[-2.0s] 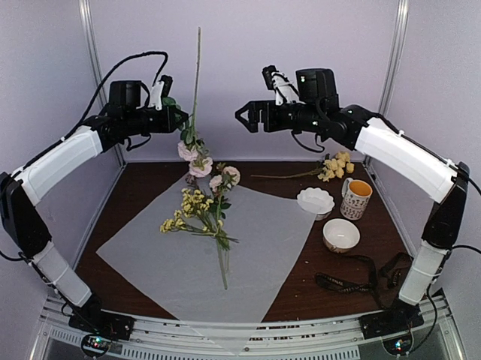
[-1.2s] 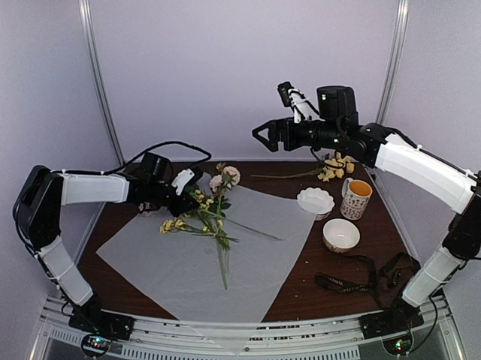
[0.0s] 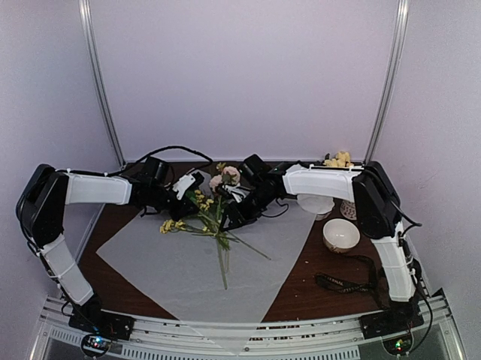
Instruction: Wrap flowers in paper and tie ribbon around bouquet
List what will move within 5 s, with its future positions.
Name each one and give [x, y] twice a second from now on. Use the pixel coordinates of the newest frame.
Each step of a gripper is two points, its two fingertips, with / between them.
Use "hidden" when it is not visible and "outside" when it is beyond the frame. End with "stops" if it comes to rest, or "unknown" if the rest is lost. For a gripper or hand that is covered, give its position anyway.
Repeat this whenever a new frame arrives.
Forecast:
pink rose stem: [194, 214] [194, 214] [202, 193] [207, 193] [208, 209] stops
cream yellow rose stem: [319, 169] [319, 169] [319, 169] hidden hidden [319, 169] [318, 170] [312, 170] [313, 159] [301, 160] [271, 181]
robot's left gripper: [199, 211]/[199, 211] [200, 210]/[200, 210] [171, 164]/[193, 175] [148, 167]/[172, 176] [144, 169]/[169, 177] [142, 169]/[167, 178] [141, 178]/[164, 186] [135, 180]/[159, 187] [132, 180]/[155, 186] [133, 174]/[155, 179] [143, 162]/[164, 170]
robot's right gripper: [220, 231]/[229, 228] [225, 235]/[226, 235] [222, 216]/[223, 216] [215, 230]/[225, 232] [237, 181]/[266, 181] [325, 133]/[342, 142] [339, 152]/[355, 161] [330, 164]/[341, 172] [331, 161]/[332, 161] [343, 91]/[344, 91] [314, 81]/[314, 81]

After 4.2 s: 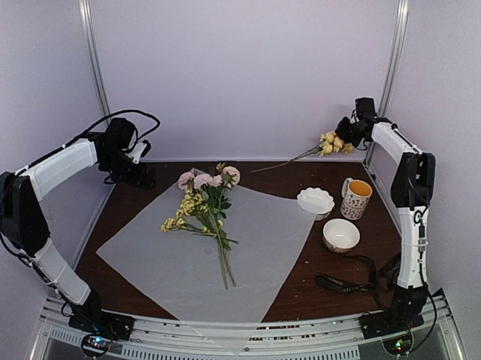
cream yellow rose stem: [317, 149] [287, 170] [257, 191] [226, 212] [217, 182] [207, 151] [207, 187] [212, 205] stops
robot's left gripper: [132, 180]/[155, 186] [140, 168]/[161, 174] [143, 164]/[164, 171] [142, 166]/[164, 172] [141, 166]/[163, 173] [135, 162]/[158, 169] [136, 164]/[159, 170] [138, 173]/[161, 180] [133, 203]/[158, 205] [123, 243]/[150, 241] [122, 267]/[148, 262]
robot's right gripper: [337, 134]/[337, 135] [340, 77]/[341, 77] [280, 119]/[280, 119] [212, 169]/[212, 168] [209, 131]/[210, 131] [212, 100]/[212, 100] [205, 173]/[207, 173] [205, 155]/[225, 152] [260, 178]/[283, 171] [314, 198]/[331, 198] [309, 206]/[327, 206]

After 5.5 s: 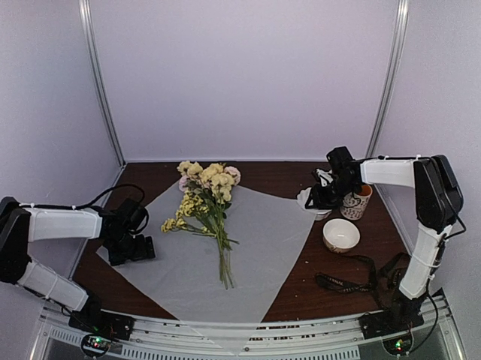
cream yellow rose stem: [213, 205] [219, 204] [224, 205] stops
pale pink flower stem: [222, 206] [228, 206] [233, 207] stops
white wrapping paper: [210, 251] [214, 250] [218, 251] stops
robot's left gripper: [125, 262]/[152, 256] [132, 250]/[157, 245] [135, 233]/[161, 234] [191, 255]/[204, 288] [209, 304]/[195, 333] [218, 308]/[204, 332] [210, 310]/[209, 312] [206, 303]/[206, 303] stops
robot's right gripper: [306, 206]/[315, 207] [312, 200]/[312, 201] [322, 205]/[322, 205] [295, 208]/[311, 204] [258, 275]/[270, 265] [256, 282]/[268, 272] [254, 285]/[265, 276] [266, 269]/[271, 250] [269, 318]/[259, 295] [255, 305]/[255, 304] [254, 309]/[250, 299]

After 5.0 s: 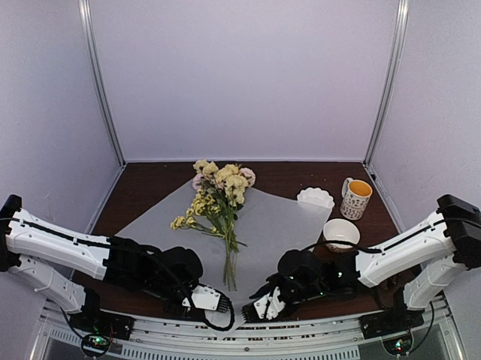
white wrapping paper: [220, 249] [220, 249] [220, 249] [220, 250] [220, 248] [219, 242] [219, 239] stops
robot's left gripper: [204, 304]/[204, 304] [204, 305]/[204, 305] [205, 298]/[201, 312] [206, 288]/[199, 315] [204, 268]/[207, 278] [197, 249]/[207, 266] [200, 244]/[212, 267] [195, 245]/[206, 270] [202, 269]/[208, 279] [201, 270]/[201, 270] [202, 271]/[202, 271]
robot's right gripper: [254, 309]/[250, 300] [258, 315]/[253, 304] [257, 309]/[256, 309] [257, 306]/[257, 306] [261, 308]/[261, 307] [257, 285]/[258, 285] [253, 274]/[253, 274] [254, 273]/[254, 273] [255, 273]/[255, 272] [255, 271]/[255, 270] [260, 259]/[265, 255]

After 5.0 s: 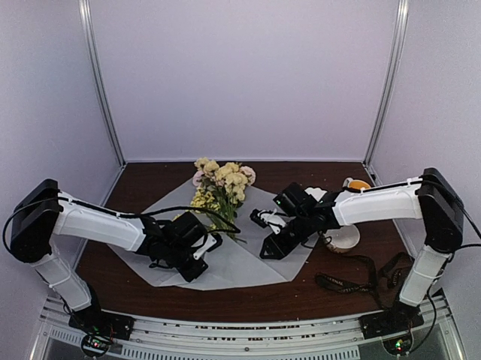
robot's left gripper: [202, 271]/[202, 271] [201, 271]/[201, 271] [161, 243]/[180, 245] [135, 275]/[156, 263] [146, 271]/[151, 267] [143, 271]/[143, 271] [132, 270]/[143, 265] [127, 263]/[128, 262] [131, 244]/[131, 244] [143, 229]/[152, 228] [177, 239]/[185, 243]
robot's right gripper: [261, 257]/[266, 253] [225, 279]/[227, 279] [228, 279]/[228, 279] [227, 279]/[227, 279] [211, 279]/[212, 278] [200, 269]/[202, 269] stops

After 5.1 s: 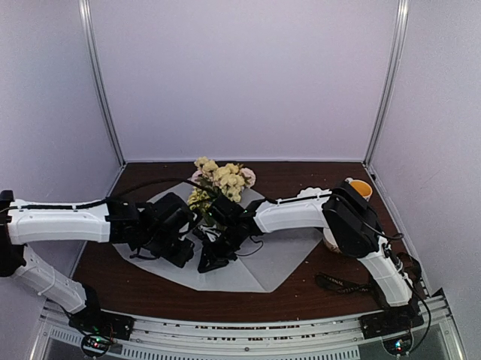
white wrapping paper: [215, 236] [214, 236] [213, 235] [213, 235] [213, 235] [213, 236] [213, 236] [218, 236] [230, 236] [236, 236] [224, 234]
robot's left gripper: [186, 252]/[192, 255] [179, 271]/[182, 272] [157, 273]/[161, 272] [121, 282]/[129, 280] [128, 281]/[144, 271] [135, 273]/[145, 262] [135, 270]/[135, 270] [136, 252]/[136, 252] [188, 226]/[188, 226] [198, 225]/[198, 225] [136, 247]/[150, 245]

